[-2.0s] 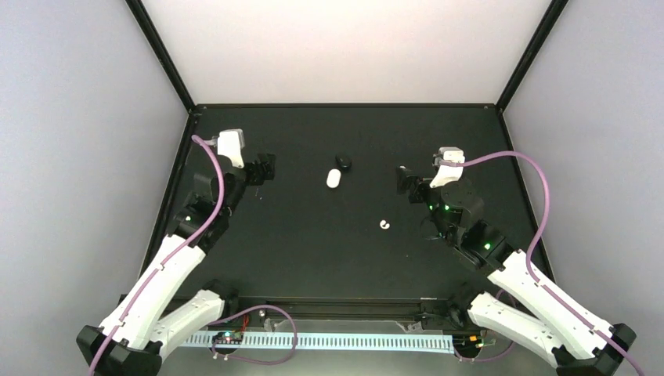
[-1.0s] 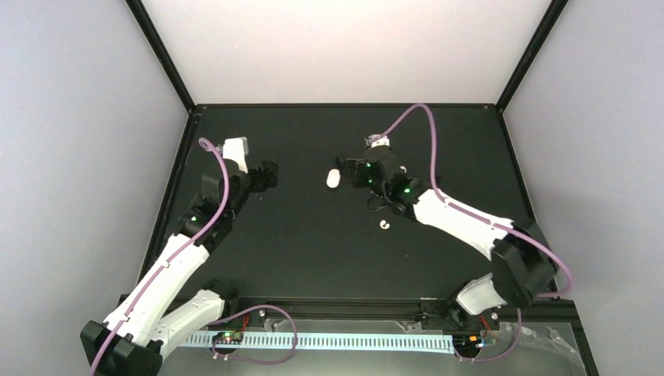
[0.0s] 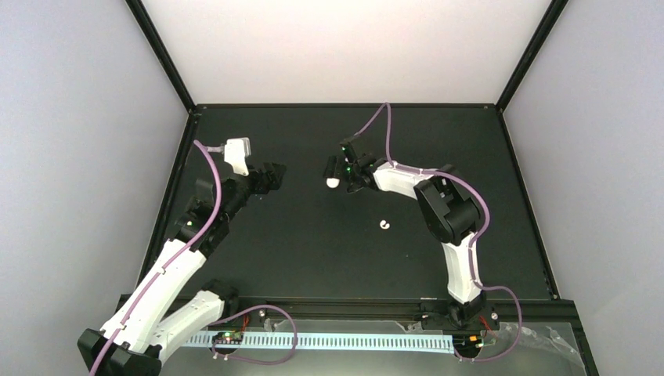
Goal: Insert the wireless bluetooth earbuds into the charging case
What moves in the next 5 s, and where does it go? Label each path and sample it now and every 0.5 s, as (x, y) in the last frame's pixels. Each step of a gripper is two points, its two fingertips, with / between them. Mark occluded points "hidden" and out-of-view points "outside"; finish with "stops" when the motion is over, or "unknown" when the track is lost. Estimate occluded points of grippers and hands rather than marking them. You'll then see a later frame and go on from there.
white charging case: (333, 179) (333, 179) (333, 179) (333, 179) hidden (333, 181) (334, 181) (333, 182) (339, 201) (340, 208) (342, 209)
right gripper: (325, 178)/(331, 158) (336, 186)/(323, 172) (339, 184)/(324, 178) (341, 188)/(326, 184) (340, 188)/(324, 187) (340, 184)/(326, 184) (340, 182)/(327, 184) (339, 183)/(326, 186) (345, 201)/(332, 205) (346, 207)/(333, 212) (348, 208)/(334, 212)

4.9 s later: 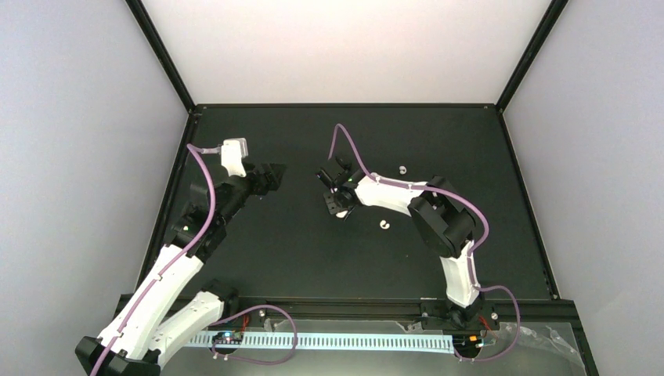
white charging case: (341, 209) (343, 208) (346, 203) (357, 203) (349, 205) (338, 205) (333, 205) (330, 205) (330, 203) (327, 202) (323, 216)
left gripper: (280, 183)/(286, 165) (281, 184)/(288, 166) (290, 190)/(295, 170) (322, 206)/(307, 182) (332, 213)/(315, 189) (334, 215)/(320, 194) (331, 214)/(322, 198) (329, 213)/(324, 200) (328, 209)/(324, 200) (325, 209)/(322, 200) (321, 223)/(317, 210)
right gripper: (348, 208)/(334, 212) (348, 209)/(337, 210) (348, 213)/(347, 200) (356, 213)/(360, 200) (348, 214)/(353, 202) (338, 214)/(344, 202) (333, 213)/(341, 202) (330, 213)/(340, 201) (328, 217)/(343, 199) (333, 216)/(356, 189) (340, 220)/(352, 194)

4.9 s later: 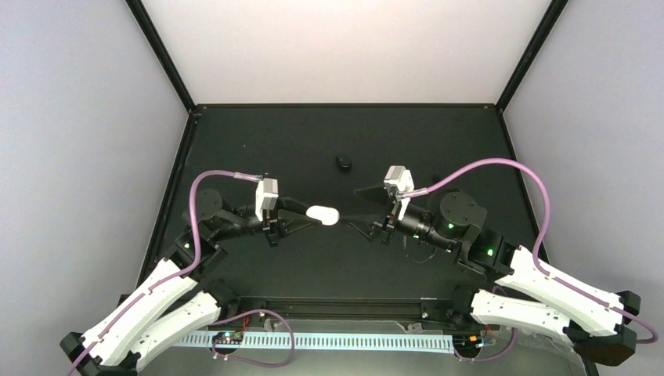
right gripper: (340, 218)/(354, 191) (334, 233)/(338, 212) (329, 232)/(329, 216) (327, 232)/(327, 218) (328, 230)/(330, 216) (328, 228)/(332, 214) (328, 227)/(333, 212) (329, 226)/(333, 211) (331, 226)/(334, 208) (337, 225)/(341, 203) (333, 224)/(341, 201)

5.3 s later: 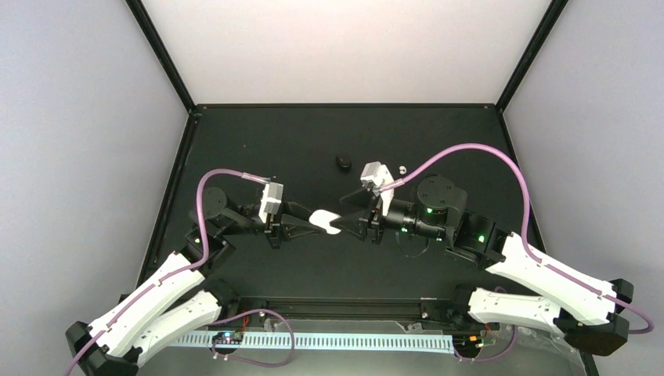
white charging case: (326, 221) (325, 220) (323, 218) (318, 215) (314, 212) stops
left gripper: (324, 230)/(321, 216) (323, 229)/(319, 215) (322, 228)/(318, 214) (318, 226)/(313, 213) (314, 223)/(309, 211) stops
right gripper: (331, 223)/(340, 199) (337, 219)/(349, 195) (343, 215)/(357, 190) (376, 211)/(375, 191) (382, 221)/(385, 207) (376, 222)/(383, 208) (370, 217)/(377, 203) (362, 219)/(367, 205) (359, 226)/(361, 210) (369, 228)/(367, 211) (373, 230)/(369, 212)

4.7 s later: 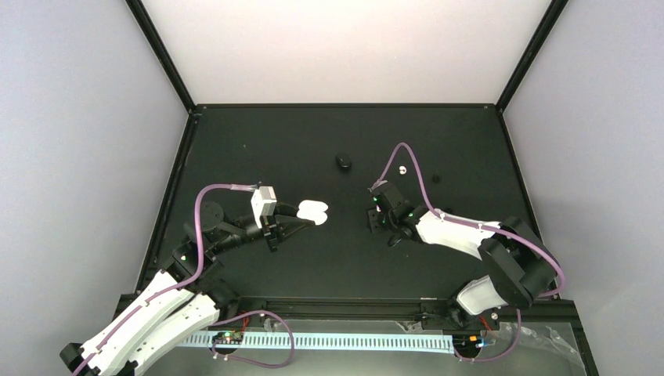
right gripper: (371, 230)/(368, 212) (373, 230)/(370, 212) (376, 230)/(373, 212) (377, 230)/(375, 212) (379, 231)/(377, 213) (381, 230)/(379, 212) (372, 228)/(372, 210) (366, 232)/(362, 227) (364, 229)/(357, 227) (366, 234)/(356, 232) (367, 239)/(358, 237)

